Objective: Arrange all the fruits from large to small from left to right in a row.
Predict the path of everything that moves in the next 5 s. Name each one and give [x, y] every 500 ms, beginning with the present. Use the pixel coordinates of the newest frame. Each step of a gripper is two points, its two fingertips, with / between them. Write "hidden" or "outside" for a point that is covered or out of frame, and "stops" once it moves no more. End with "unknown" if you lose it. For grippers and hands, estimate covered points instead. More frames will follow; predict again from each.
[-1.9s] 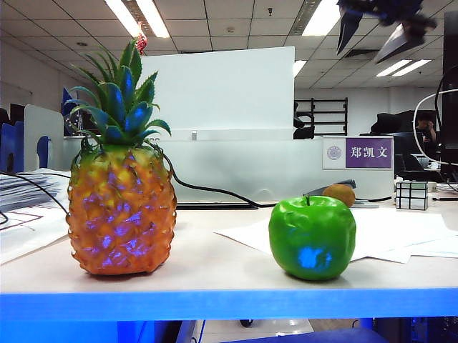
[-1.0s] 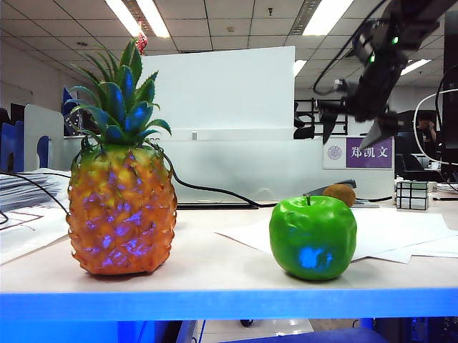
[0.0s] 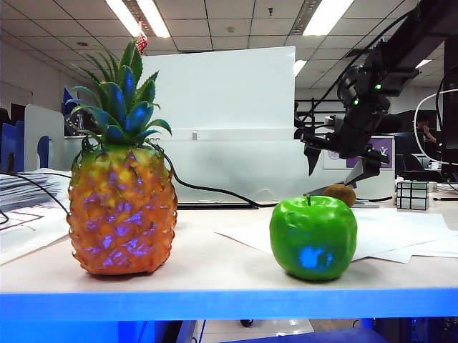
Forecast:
brown kiwi: [339, 197] [339, 197] [339, 197] [337, 197] [336, 197] [331, 186] [320, 157] [327, 90] [346, 7] [361, 26] [395, 88]
robot's right gripper: [309, 174]/[346, 184] [317, 177]/[354, 186] [318, 187]/[356, 197] [320, 194]/[354, 203] [325, 193]/[348, 199] [323, 192]/[344, 198] [306, 162]/[325, 167] [324, 79]/[345, 84] outside [347, 7]/[371, 0] [376, 88]/[400, 81]

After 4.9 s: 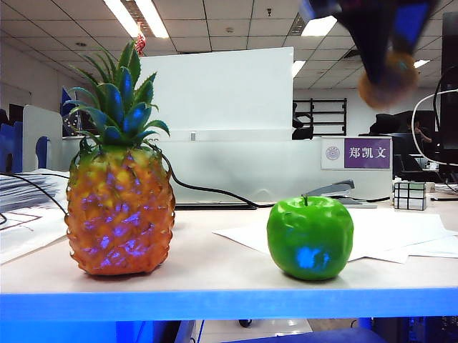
brown kiwi: [389, 81] [435, 135] [452, 170] [456, 208] [457, 232] [457, 236] stops
robot's right gripper: [369, 77]/[394, 69] [425, 132]/[448, 122] [442, 170]/outside outside outside outside outside outside [451, 245]/outside [439, 241]/outside [375, 164]/[424, 151]

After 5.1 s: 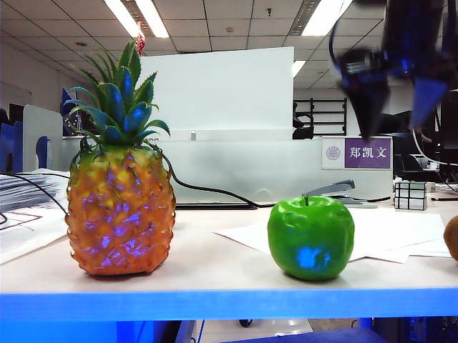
robot's right gripper: [366, 145]/[415, 133] outside outside outside outside outside outside stops

